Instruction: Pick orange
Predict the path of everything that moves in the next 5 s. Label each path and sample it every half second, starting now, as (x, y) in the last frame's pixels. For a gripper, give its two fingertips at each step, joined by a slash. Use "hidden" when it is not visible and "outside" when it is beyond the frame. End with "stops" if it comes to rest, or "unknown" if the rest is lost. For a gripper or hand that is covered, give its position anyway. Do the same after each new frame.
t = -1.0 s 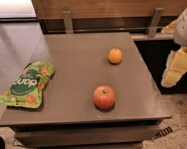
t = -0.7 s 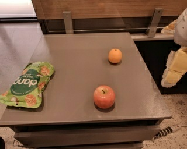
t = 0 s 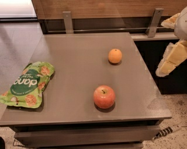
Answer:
robot gripper: (159, 74)/(162, 24) (146, 60)/(155, 18) (135, 60)/(147, 25) (125, 63)/(139, 34) (120, 64)/(134, 36) (116, 63)/(131, 37) (113, 65)/(127, 42) (110, 65)/(122, 47) (108, 61)/(116, 51) (107, 61)/(116, 51) (106, 61)/(114, 51)

